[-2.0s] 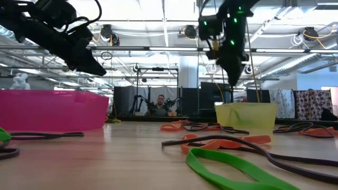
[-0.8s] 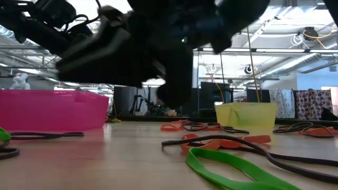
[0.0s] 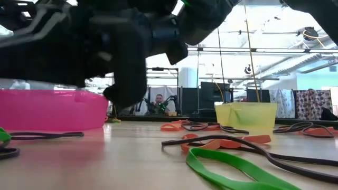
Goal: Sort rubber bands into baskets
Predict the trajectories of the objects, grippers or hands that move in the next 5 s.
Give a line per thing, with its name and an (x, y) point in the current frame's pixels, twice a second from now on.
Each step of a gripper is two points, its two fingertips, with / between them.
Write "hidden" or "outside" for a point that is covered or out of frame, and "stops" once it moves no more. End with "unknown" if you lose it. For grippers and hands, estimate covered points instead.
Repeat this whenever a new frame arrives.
green rubber band: (1, 135) (1, 135) hidden hidden (57, 89) (60, 86) (65, 83) (96, 121) (102, 131) (116, 126) (162, 116)
black rubber band: (42, 136) (42, 136) (42, 136) (52, 124) (62, 113) (73, 118) (87, 135) (89, 138) stops
orange rubber band: hidden hidden hidden hidden (58, 105) (59, 107) (60, 111) (78, 130) (82, 134) (88, 132) (87, 134)
robot's left gripper: (105, 74)/(106, 72) (102, 77)/(104, 75) (102, 79)/(103, 76) (101, 80)/(102, 78) (100, 81)/(101, 79) (101, 79)/(102, 77) (103, 76)/(105, 74) (105, 73)/(107, 71) (103, 81)/(105, 79) stops
robot's right gripper: outside outside outside outside (24, 119)/(24, 119) (90, 57)/(90, 57) (65, 50)/(65, 50) (95, 83)/(87, 85) (105, 119)/(96, 119) (113, 120)/(112, 120) (184, 73)/(184, 73)

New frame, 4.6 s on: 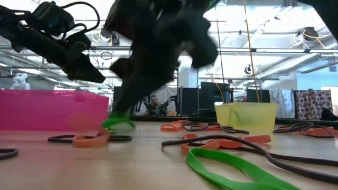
green rubber band: (118, 125) (173, 114) (227, 102) (239, 107) (241, 116) (242, 121) stops
green rubber band: hidden hidden (113, 121) (113, 121) (113, 121) (113, 121) (113, 121) (113, 121) (113, 121) (116, 116) (142, 104)
robot's left gripper: (103, 82)/(105, 79) (106, 78)/(107, 75) (108, 70)/(110, 68) (102, 77)/(106, 75) (105, 82)/(109, 81) (102, 93)/(106, 94) (101, 96)/(104, 97) (99, 98)/(102, 99) (101, 95)/(104, 96) stops
robot's right gripper: (118, 105)/(118, 105) (196, 77)/(196, 77) (229, 84)/(229, 84) (237, 96)/(237, 96) (249, 97)/(248, 97) (181, 66)/(184, 68) (121, 93)/(126, 95) (110, 116)/(115, 117) (114, 122)/(117, 121) (118, 117)/(118, 117) (139, 87)/(139, 87)

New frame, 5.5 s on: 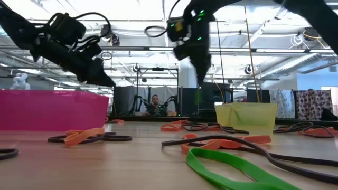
green rubber band: (198, 96) (219, 100) (239, 104) (240, 112) (237, 117) (237, 117) (237, 117) (237, 117) hidden hidden (237, 117)
green rubber band: (243, 171) (243, 171) (243, 171) (243, 171) (243, 171) (243, 171) (243, 171) (243, 171) (239, 172) (230, 160) (233, 119)
robot's left gripper: (113, 85)/(115, 85) (120, 77)/(123, 75) (121, 82)/(125, 81) (123, 78)/(126, 76) (123, 81)/(126, 79) (124, 81)/(126, 79) (122, 84)/(125, 83) (121, 89)/(123, 87) stops
robot's right gripper: (200, 86)/(200, 86) (234, 89)/(234, 89) (241, 97)/(241, 97) (239, 92)/(241, 93) (213, 65)/(212, 70) (215, 67)/(200, 66) (175, 41)/(151, 43) (193, 123)/(165, 115) (199, 164)/(172, 154) (188, 154)/(187, 154) (213, 63)/(213, 63)

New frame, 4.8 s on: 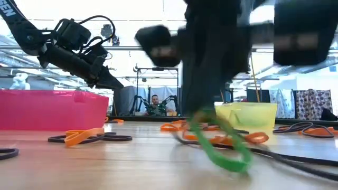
green rubber band: (220, 141) (253, 86) (251, 94) (244, 111) (246, 118) (248, 121) stops
orange rubber band: (224, 137) (222, 144) stops
robot's left gripper: (121, 89)/(123, 87) (121, 88)/(123, 87) (123, 85)/(124, 84) (119, 92)/(121, 91) (121, 86)/(123, 85) (120, 88)/(122, 87) (134, 74)/(134, 73) (165, 87)/(164, 88) (173, 124)/(171, 127) stops
robot's right gripper: (192, 105)/(192, 105) (238, 68)/(238, 68) (243, 82)/(243, 82) (237, 90)/(237, 90) (238, 91)/(238, 91) (236, 91)/(236, 91) (226, 92)/(227, 90) (199, 89)/(199, 86) (192, 82)/(192, 79) (192, 82)/(192, 79) (193, 84)/(192, 81)

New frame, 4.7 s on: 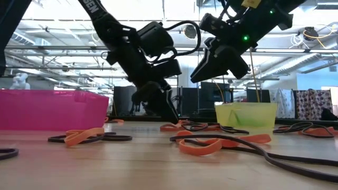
orange rubber band: (172, 127) (172, 127) (172, 127) (172, 127) (161, 117) (123, 83) hidden hidden hidden hidden hidden
robot's left gripper: (178, 121)/(177, 124) (175, 122)/(172, 124) (173, 115)/(171, 116) (172, 129)/(170, 131) (167, 127)/(167, 128) (119, 81)/(118, 81) (66, 95)/(66, 95) (79, 90)/(74, 90) (116, 91)/(116, 92) (113, 115)/(115, 115) (118, 116)/(119, 115)
robot's right gripper: (192, 82)/(191, 79) (193, 85)/(192, 82) (194, 87)/(193, 85) (194, 87)/(193, 85) (194, 87)/(193, 85) (195, 90)/(194, 87) (197, 94)/(196, 91) stops

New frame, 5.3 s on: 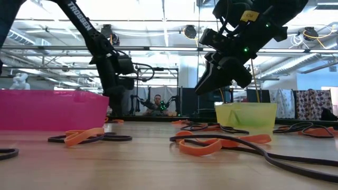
orange rubber band: (114, 120) (114, 120) (114, 120) (118, 89) (85, 85) hidden hidden hidden hidden hidden hidden
robot's left gripper: (118, 117)/(119, 117) (119, 120)/(120, 120) (118, 124)/(118, 124) (122, 83)/(122, 83) (89, 76)/(89, 76) (46, 99)/(46, 99) (60, 102)/(57, 102) (107, 82)/(104, 83) (172, 92)/(169, 92) (189, 87)/(182, 85) (198, 79)/(191, 76)
robot's right gripper: (196, 94)/(195, 91) (196, 94)/(195, 91) (196, 94)/(195, 92) (196, 94)/(195, 92) (194, 92)/(193, 90) (191, 88)/(190, 86) (191, 88)/(190, 86) (191, 89)/(191, 87) (217, 108)/(216, 105) (218, 109)/(217, 105) (208, 104)/(208, 103)

